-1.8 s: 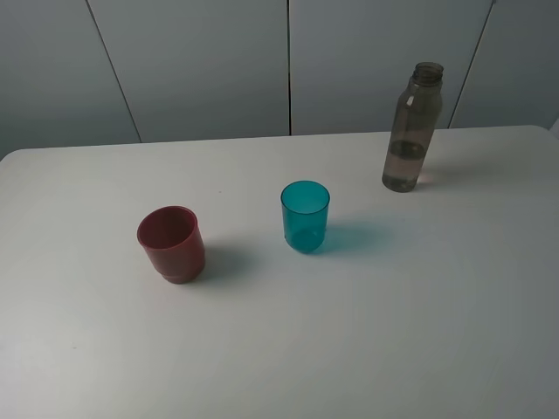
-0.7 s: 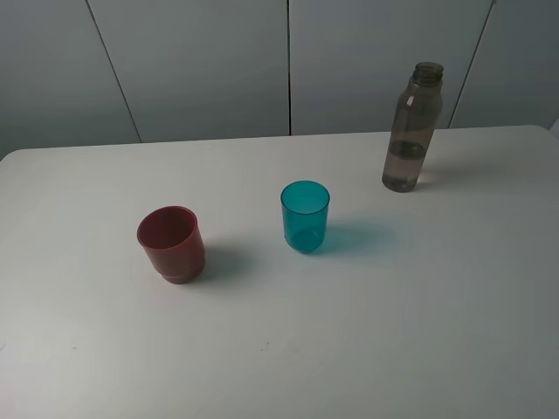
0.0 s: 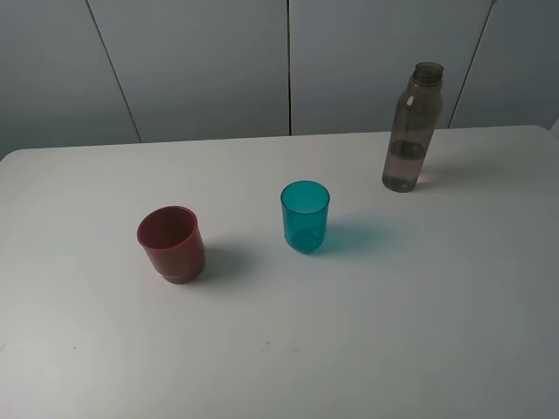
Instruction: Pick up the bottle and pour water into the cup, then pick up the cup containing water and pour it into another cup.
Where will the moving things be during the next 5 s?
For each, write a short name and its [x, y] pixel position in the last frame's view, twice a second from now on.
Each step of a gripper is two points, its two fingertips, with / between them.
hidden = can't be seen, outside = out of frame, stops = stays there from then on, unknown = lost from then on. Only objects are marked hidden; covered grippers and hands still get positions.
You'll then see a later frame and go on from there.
black robot gripper: outside outside outside [515, 70]/[546, 63] [434, 127]/[468, 113] [416, 148]/[457, 135] [399, 163]/[445, 152] [382, 162]/[431, 151] [379, 149]/[430, 141] [376, 140]/[429, 133] [377, 137]/[430, 131]

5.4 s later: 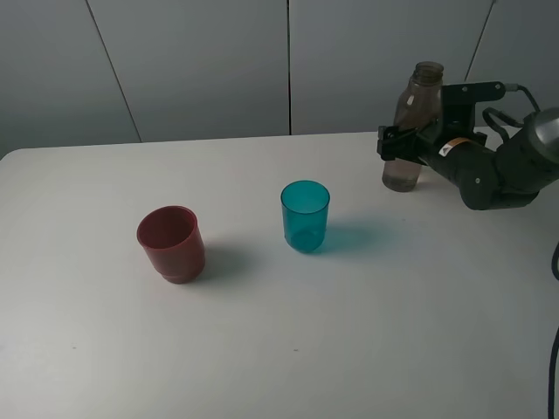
smoky transparent bottle: [412, 129] [412, 129] [414, 129] [398, 124] [376, 118] [355, 126] [342, 143] [345, 142] [352, 138] [356, 135] [358, 135]
black robot gripper: [378, 134]/[431, 129] [378, 132]/[431, 129] [384, 131]/[428, 129] [370, 130]/[411, 123] [348, 130]/[389, 116] [330, 142]/[366, 117] [325, 162]/[349, 123] [337, 165]/[349, 121] [353, 163]/[354, 117] [361, 161]/[353, 114] [365, 160]/[350, 114]

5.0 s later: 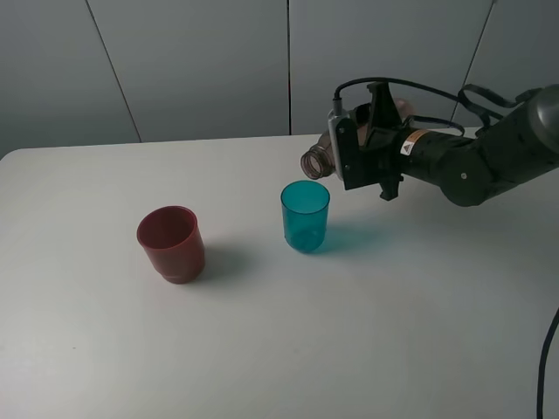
smoky transparent bottle: [358, 135] [359, 135] [360, 134] [359, 133] [358, 132] [354, 130] [349, 129] [346, 126] [343, 123] [341, 120] [339, 124]
black robot gripper: [365, 160]/[350, 114] [368, 158]/[349, 114] [370, 156]/[347, 113] [370, 154]/[344, 113] [371, 152]/[341, 113] [369, 149]/[336, 112] [365, 145]/[329, 111] [362, 141]/[324, 109] [361, 138]/[320, 108] [359, 134]/[316, 107] [356, 139]/[315, 109]

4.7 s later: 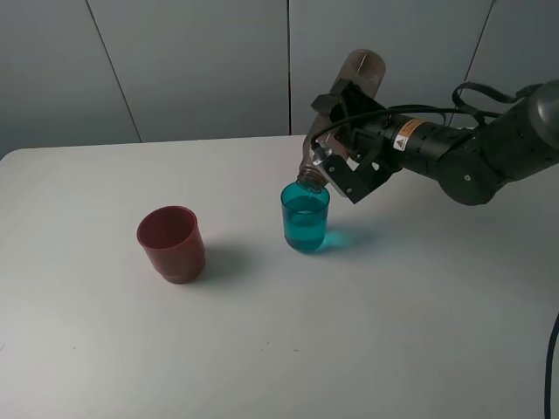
smoky transparent bottle: [341, 120] [337, 126] [338, 125] [371, 105] [397, 94] [415, 99] [432, 104] [432, 107] [431, 111] [431, 115] [434, 116]
black robot gripper: [359, 134]/[316, 107] [355, 142]/[315, 110] [331, 154]/[338, 102] [347, 122]/[381, 99] [365, 104]/[413, 99] [385, 106]/[429, 103] [404, 108]/[445, 107] [404, 111]/[445, 109] [404, 114]/[445, 112] [404, 117]/[445, 114] [401, 119]/[451, 115]

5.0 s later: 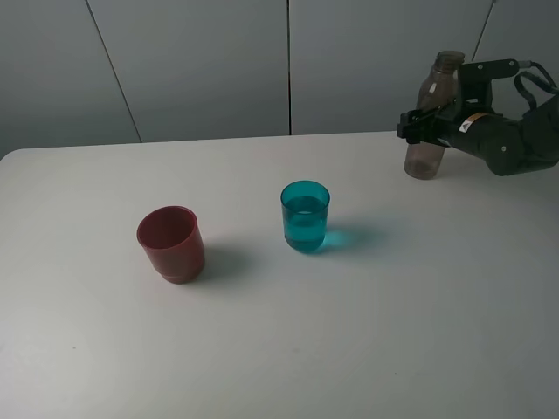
black robot gripper: [401, 120]/[452, 115] [402, 121]/[455, 117] [415, 136]/[467, 129] [388, 197]/[435, 164] [355, 229]/[395, 187] [325, 249]/[357, 205] [310, 242]/[338, 198] [288, 235]/[317, 188] [268, 238]/[296, 193] stops

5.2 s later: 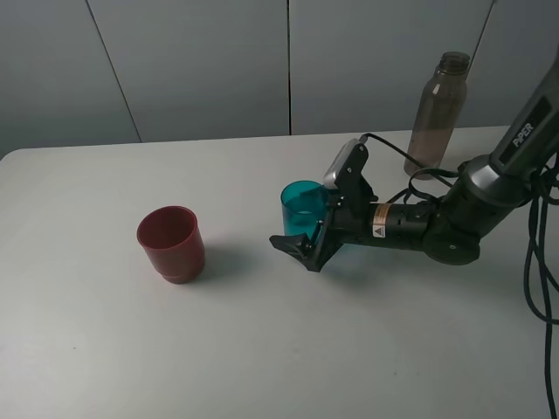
teal transparent cup: [305, 216] [303, 215] [300, 214] [300, 214] [300, 193] [276, 158] [226, 135] [183, 131] [166, 139] [160, 147] [160, 149]
black robot gripper: [269, 238]/[298, 194] [270, 232]/[295, 193] [272, 226]/[293, 192] [272, 226]/[293, 192] [270, 205]/[293, 171] [244, 170]/[272, 138] [197, 149]/[224, 117] [156, 149]/[181, 115] [143, 163]/[164, 123] [143, 177]/[156, 129] [147, 178]/[152, 129]

